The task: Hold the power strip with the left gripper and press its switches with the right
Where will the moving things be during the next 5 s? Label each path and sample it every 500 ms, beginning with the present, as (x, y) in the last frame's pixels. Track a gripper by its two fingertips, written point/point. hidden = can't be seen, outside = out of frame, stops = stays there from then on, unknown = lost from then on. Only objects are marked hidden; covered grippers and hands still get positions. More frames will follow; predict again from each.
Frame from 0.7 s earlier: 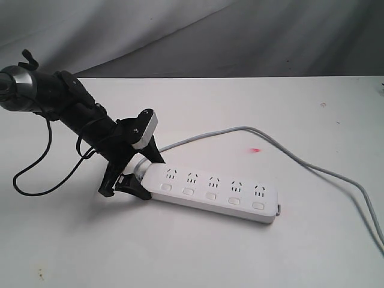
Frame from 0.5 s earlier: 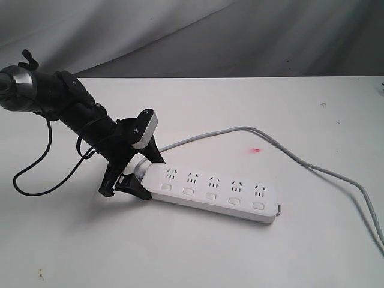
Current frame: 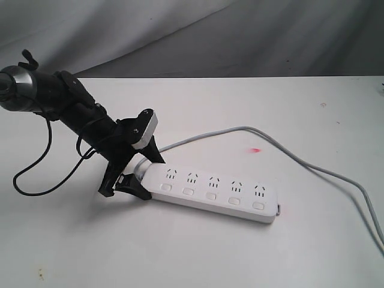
robot's left gripper: (152, 159)/(142, 188) (152, 159)/(142, 188) (152, 159)/(142, 188) (152, 159)/(142, 188) (152, 159)/(142, 188) (152, 159)/(142, 188) (151, 160)/(142, 188) (145, 120)/(135, 162) (104, 26)/(105, 28) outside outside

